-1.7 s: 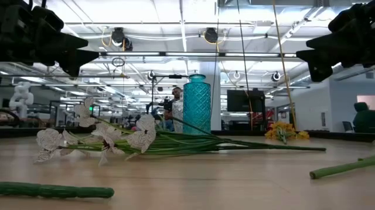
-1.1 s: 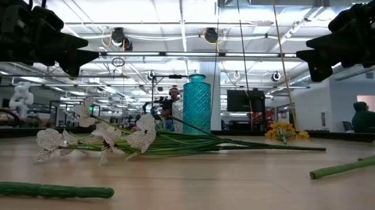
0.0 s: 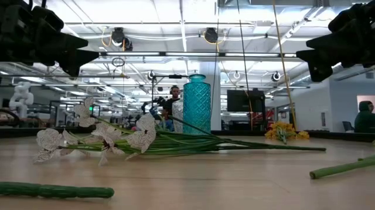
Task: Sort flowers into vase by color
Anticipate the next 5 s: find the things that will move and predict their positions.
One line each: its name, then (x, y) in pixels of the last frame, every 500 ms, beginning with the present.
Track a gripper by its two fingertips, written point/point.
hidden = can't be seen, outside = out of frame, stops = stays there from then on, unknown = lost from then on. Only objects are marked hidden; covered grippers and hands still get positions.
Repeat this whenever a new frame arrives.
yellow flower bunch: (286, 134) (286, 134) (286, 134) (286, 134) (286, 134) (286, 134) (284, 133) (268, 117) (241, 65) (217, 24) (200, 27)
robot's right gripper: (306, 45)/(296, 55) (290, 38)/(287, 51) (283, 63)/(288, 68) (269, 53)/(276, 57) (275, 92)/(286, 93) (272, 129)/(291, 130) (277, 142)/(291, 142) (271, 135)/(271, 135) (234, 51)/(234, 51) (208, 18)/(208, 18) (194, 29)/(195, 29)

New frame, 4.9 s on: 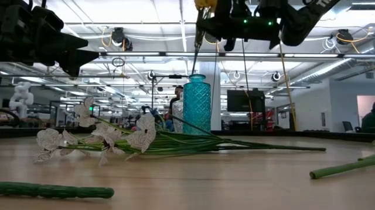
yellow flower bunch: (202, 25) (195, 41) (191, 55) (191, 58) (191, 57) (191, 60) (189, 64) (189, 66) (186, 67) stops
robot's right gripper: (196, 25)/(196, 25) (188, 46)/(188, 47) (185, 58)/(185, 58) (185, 60)/(186, 61) (185, 58)/(187, 61) (185, 61)/(189, 65) (187, 55)/(190, 58) (193, 49)/(197, 54) (200, 57)/(204, 62) (240, 56)/(246, 60) (264, 45)/(273, 50)

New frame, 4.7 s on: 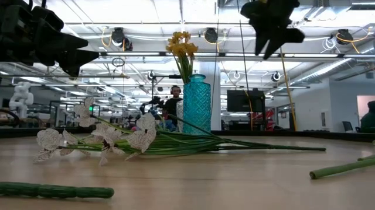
red flower bunch: (35, 190) (35, 190) (35, 190) (35, 190) (35, 190) (35, 190) (35, 190) (35, 190) (35, 190) (18, 199) hidden
robot's left gripper: (98, 56)/(87, 46) (98, 51)/(87, 46) (97, 56)/(88, 39) (99, 39)/(91, 20) (118, 58)/(123, 44) (125, 92)/(141, 76) (114, 67)/(129, 56) (71, 63)/(82, 49) outside outside outside
robot's right gripper: (257, 56)/(264, 59) (270, 36)/(280, 42) (292, 35)/(305, 41) (309, 65)/(323, 74) (284, 58)/(289, 69) (286, 46)/(286, 58) (287, 56)/(287, 67) (288, 56)/(288, 67) (288, 56)/(288, 67) (288, 56)/(288, 67) (286, 53)/(287, 65)

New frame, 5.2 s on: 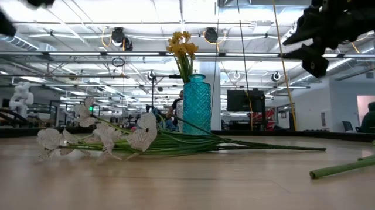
red flower bunch: hidden (12, 7) hidden hidden hidden (171, 2) (144, 3) (212, 2) (273, 4) (251, 4) (227, 2)
robot's right gripper: (282, 43)/(281, 55) outside outside outside outside outside (164, 8)/(164, 8) outside outside (257, 13)/(257, 13) outside

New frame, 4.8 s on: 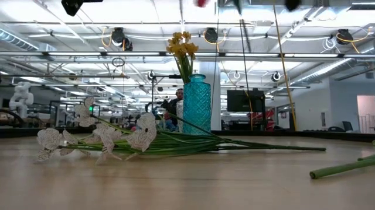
red flower bunch: (231, 2) (221, 2) (212, 3) (209, 8) (203, 17) (201, 32) (202, 36) (205, 42) (208, 47) (210, 50) (210, 52)
blue glass vase: (197, 107) (197, 107) (197, 107) (197, 107) (197, 107) (202, 106) stops
robot's right gripper: outside outside outside (206, 9)/(206, 9) (199, 20)/(199, 20) (197, 34)/(198, 35) (197, 38)/(198, 41) (196, 33)/(198, 40) (206, 16)/(207, 23) (213, 35)/(214, 42) (235, 27)/(236, 32)

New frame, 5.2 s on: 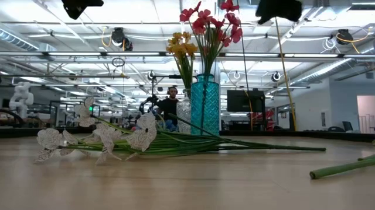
light pink tulip: (370, 156) (370, 156) (370, 156) (370, 156) (368, 150) (364, 141) (333, 107) (296, 59) (264, 50) (242, 56) (230, 47)
dark pink tulip: (354, 166) (354, 166) (354, 166) (354, 166) hidden hidden (373, 132) (368, 142) stops
robot's left gripper: (102, 5)/outside (103, 4)/outside (102, 5)/outside (97, 15)/(93, 8) (96, 15)/(92, 9) (96, 15)/(92, 9) (96, 15)/(92, 9) (97, 16)/(93, 9) (104, 17)/(102, 11) (105, 16)/(105, 12) (105, 17)/(106, 13)
robot's right gripper: (257, 18)/(259, 24) (295, 63)/(304, 67) (343, 99)/(358, 101) outside outside outside (338, 108)/(338, 108) (294, 60)/(294, 60) (267, 54)/(267, 54) (236, 57)/(236, 57) (224, 43)/(224, 43)

